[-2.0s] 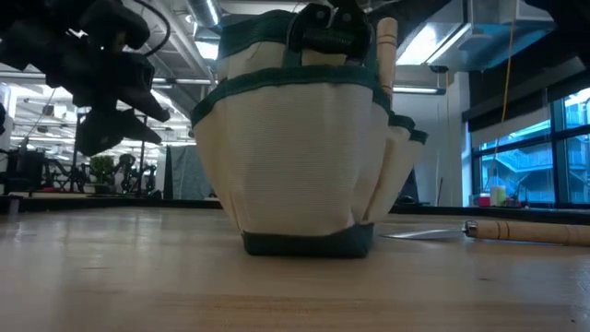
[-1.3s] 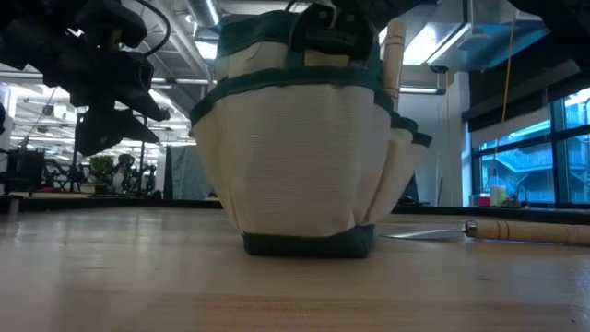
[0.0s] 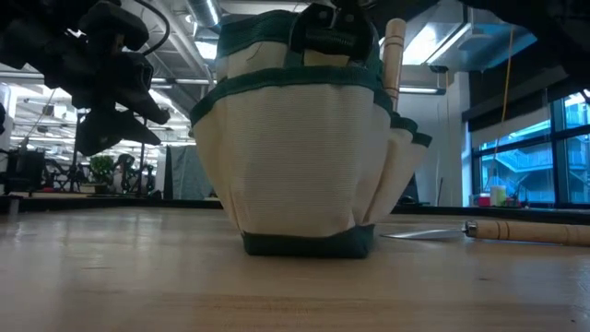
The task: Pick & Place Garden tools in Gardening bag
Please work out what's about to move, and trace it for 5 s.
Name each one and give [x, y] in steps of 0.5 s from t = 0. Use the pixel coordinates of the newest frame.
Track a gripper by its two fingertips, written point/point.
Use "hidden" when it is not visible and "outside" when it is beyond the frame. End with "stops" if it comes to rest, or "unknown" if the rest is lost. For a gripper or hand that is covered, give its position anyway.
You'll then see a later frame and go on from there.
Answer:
left gripper: [170, 117]/[161, 141] [169, 117]/[161, 141] [164, 118]/[161, 141] [167, 117]/[160, 141] [170, 116]/[160, 139] [183, 66]/[184, 90] [214, 9]/[217, 30] [277, 5]/[277, 21] [288, 11]/[293, 23] [290, 14]/[300, 23] [286, 17]/[297, 23]
right gripper: [309, 74]/[327, 83] [310, 71]/[327, 80] [312, 67]/[326, 74] [303, 55]/[317, 61] [272, 28]/[286, 32] [278, 23]/[292, 28] stops

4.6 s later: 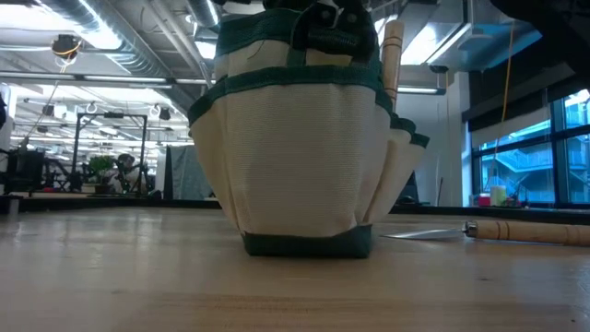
left gripper: [290, 14]/[300, 23] [285, 17]/[296, 23] [280, 21]/[293, 23] [273, 28]/[288, 28] [259, 36]/[273, 34] [231, 18]/[232, 25] outside outside outside outside outside
right gripper: [281, 23]/[295, 28] [281, 21]/[295, 26] [281, 20]/[295, 24] [281, 18]/[295, 23] [281, 18]/[295, 23] [287, 17]/[301, 22] outside outside outside outside [375, 19]/[386, 18]

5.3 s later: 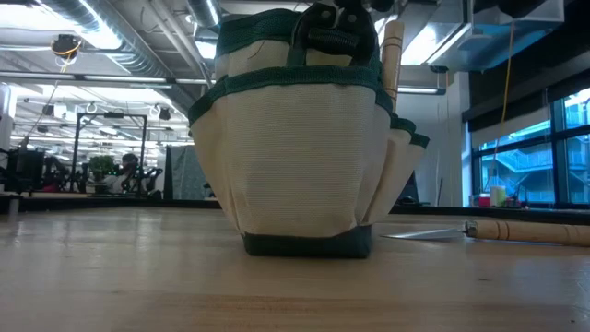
right gripper: [375, 9]/[387, 9] outside [383, 7]/[394, 6] [383, 8]/[394, 7] [383, 9]/[394, 8] [383, 10]/[395, 9] [384, 13]/[396, 11] [392, 8]/[402, 6] [369, 18]/[382, 14] [355, 41]/[371, 37] [351, 39]/[367, 35]

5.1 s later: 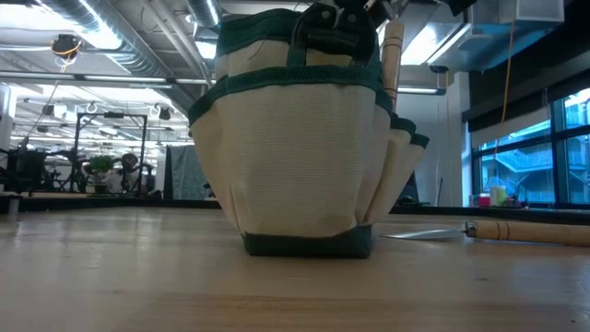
left gripper: outside outside outside outside outside outside outside [251, 21]/[275, 11] [251, 16]/[261, 8] [256, 23]/[272, 15] [274, 26]/[294, 18]
right gripper: [350, 39]/[366, 35] [388, 38]/[404, 34] [416, 37]/[433, 31] [414, 35]/[431, 29] [414, 35]/[431, 29] [400, 37]/[418, 32] [378, 40]/[395, 38] [355, 44]/[372, 43] [349, 35]/[365, 35] stops

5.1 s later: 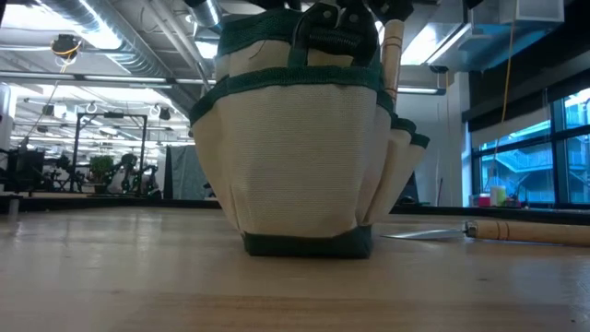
left gripper: [278, 26]/[299, 18] [278, 35]/[299, 28] [277, 47]/[299, 40] [277, 60]/[299, 52] [281, 74]/[302, 67] [288, 89]/[307, 82] [286, 86]/[305, 77] [258, 53]/[285, 38] [261, 20]/[281, 12] [264, 12]/[281, 6] [267, 3]/[280, 1]

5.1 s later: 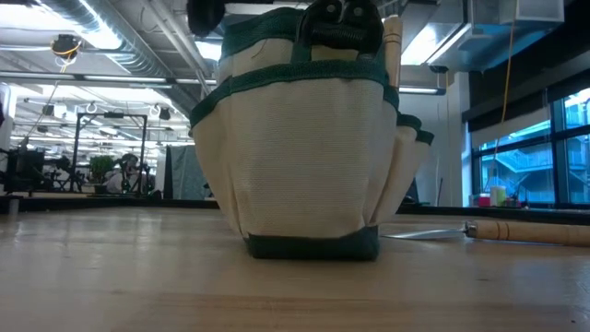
canvas gardening bag with green trim: [310, 137] [310, 137] [310, 137] [310, 137] [310, 137] [310, 137] [310, 137] [310, 137] [298, 139] [302, 153] [305, 160]
green-handled pruning shears: [335, 73] [335, 73] [335, 73] [335, 73] [335, 73] [335, 73] [335, 73] [335, 73] [313, 76] [267, 89] [240, 97]
wooden-handled garden tool: [389, 102] [389, 102] [389, 102] [389, 102] [389, 102] [389, 102] [389, 102] [389, 102] [376, 104] [363, 113] [356, 118]
left gripper: [267, 2]/[280, 0] [265, 3]/[271, 0] [259, 6]/[260, 0] [254, 8]/[253, 0] outside outside [191, 53]/[195, 14] [152, 145]/[162, 134] [180, 168]/[189, 157] [216, 149]/[228, 139] [238, 138]/[251, 129]
right gripper: outside outside outside outside outside [468, 36]/[523, 32] [431, 28]/[489, 48] [424, 155]/[438, 148] [355, 148]/[371, 146] stops

